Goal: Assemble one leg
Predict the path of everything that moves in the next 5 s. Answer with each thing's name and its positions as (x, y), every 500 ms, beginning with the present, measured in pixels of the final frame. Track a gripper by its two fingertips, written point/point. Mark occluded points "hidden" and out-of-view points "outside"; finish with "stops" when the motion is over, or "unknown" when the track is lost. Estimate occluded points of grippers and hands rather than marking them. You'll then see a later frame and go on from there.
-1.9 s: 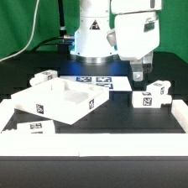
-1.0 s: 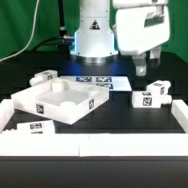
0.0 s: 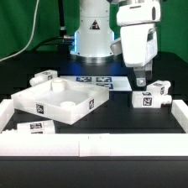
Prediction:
white table leg: (151, 99) (151, 99) (151, 99) (151, 99) (146, 96) (125, 81) (121, 79) (125, 83) (125, 85) stops
gripper: (143, 84)/(147, 78) (143, 93)/(148, 86) (136, 102)/(142, 93) (134, 105)/(140, 97) (128, 101)/(131, 97) (106, 79)/(108, 76) (105, 80)/(108, 77) (111, 85)/(113, 82) (111, 88)/(113, 85) (95, 75)/(102, 68) (81, 70)/(90, 64)

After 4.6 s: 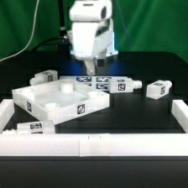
white square tabletop: (60, 100) (61, 100) (61, 100) (61, 100) (61, 100) (61, 101) (65, 102) (79, 103) (108, 108) (116, 112) (139, 120)
gripper: (89, 72)/(96, 65) (81, 70)/(90, 64) (74, 72)/(81, 66) (62, 84)/(64, 77) (64, 88)/(62, 81) (66, 92)/(62, 85) (64, 89)/(64, 88) (85, 89)/(85, 89) (111, 92)/(111, 91) (112, 94)/(112, 93) (134, 102)/(134, 101)

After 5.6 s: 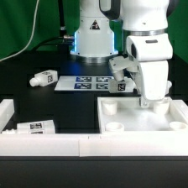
gripper: (144, 104)/(143, 103) (136, 92)/(135, 84) (152, 81)/(156, 75) (150, 82)/(155, 76) (154, 75)/(178, 70) (154, 75)/(183, 71) (151, 77)/(182, 77) (140, 78)/(168, 79) (137, 77)/(162, 79) (142, 80)/(166, 83) (145, 82)/(169, 86)

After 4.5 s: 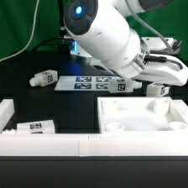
white table leg: (159, 89) (159, 89) (159, 89) (158, 77) (159, 60) (161, 57) (163, 57) (169, 62) (177, 72) (180, 80) (179, 89)
gripper: (142, 80)/(166, 83) (145, 82)/(169, 86) (149, 88)/(173, 92) (155, 88)/(166, 89) (150, 58)/(163, 58) (152, 59)/(165, 57) (156, 50)/(172, 47) (157, 53)/(174, 50) (170, 59)/(186, 56) (175, 65)/outside (172, 69)/outside

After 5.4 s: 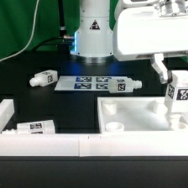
white table leg: (178, 96) (184, 102) (186, 102) (186, 102) (182, 102) (181, 107) (181, 110) stops
gripper: (171, 79)/(186, 78) (176, 85)/outside (181, 85)/outside (180, 85)/outside (176, 85)/outside (175, 91)/outside (174, 94)/outside (168, 94)/outside (171, 96)/outside (170, 99)/outside (175, 98)/outside

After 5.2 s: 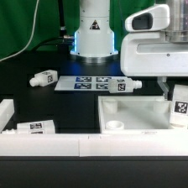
white table leg: (181, 110) (180, 111) (180, 111) (179, 112) (179, 112) (180, 112) (179, 113) stops
gripper: (174, 98)/outside (176, 97)/outside (170, 96)/outside (167, 98)/outside (164, 102)/outside (173, 99)/outside (173, 97)/(186, 101) (169, 97)/outside (162, 99)/outside (160, 105)/outside (170, 103)/(186, 105)

